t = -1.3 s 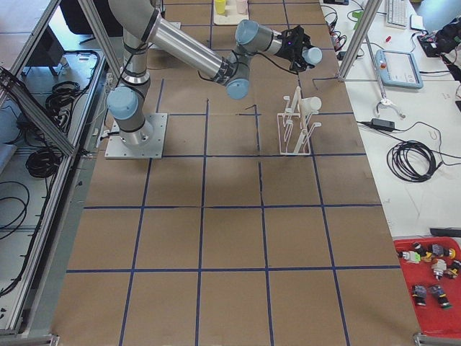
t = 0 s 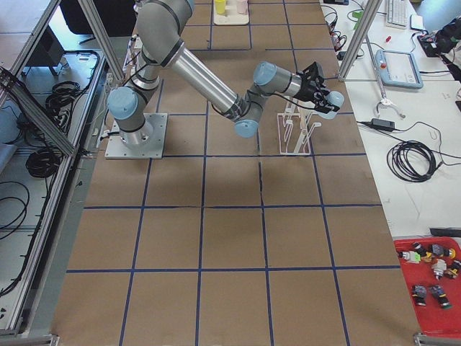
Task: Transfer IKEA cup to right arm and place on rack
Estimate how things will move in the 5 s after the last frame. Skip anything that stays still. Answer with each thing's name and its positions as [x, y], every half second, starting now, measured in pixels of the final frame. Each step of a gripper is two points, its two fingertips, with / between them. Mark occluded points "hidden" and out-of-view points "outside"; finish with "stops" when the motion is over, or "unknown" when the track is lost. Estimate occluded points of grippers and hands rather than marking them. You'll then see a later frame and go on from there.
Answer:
light blue cup: [331, 105] [327, 111] [323, 117] [318, 123] [316, 125] [315, 128] stops
robot's right gripper: [336, 98]/[339, 110] [332, 109]/[335, 121] [327, 112]/[329, 123] [325, 111]/[328, 124] [324, 109]/[327, 125] [325, 101]/[328, 118] [316, 89]/[320, 106] [302, 72]/[303, 90] [281, 60]/[280, 78] [259, 46]/[258, 62] [249, 41]/[248, 55]

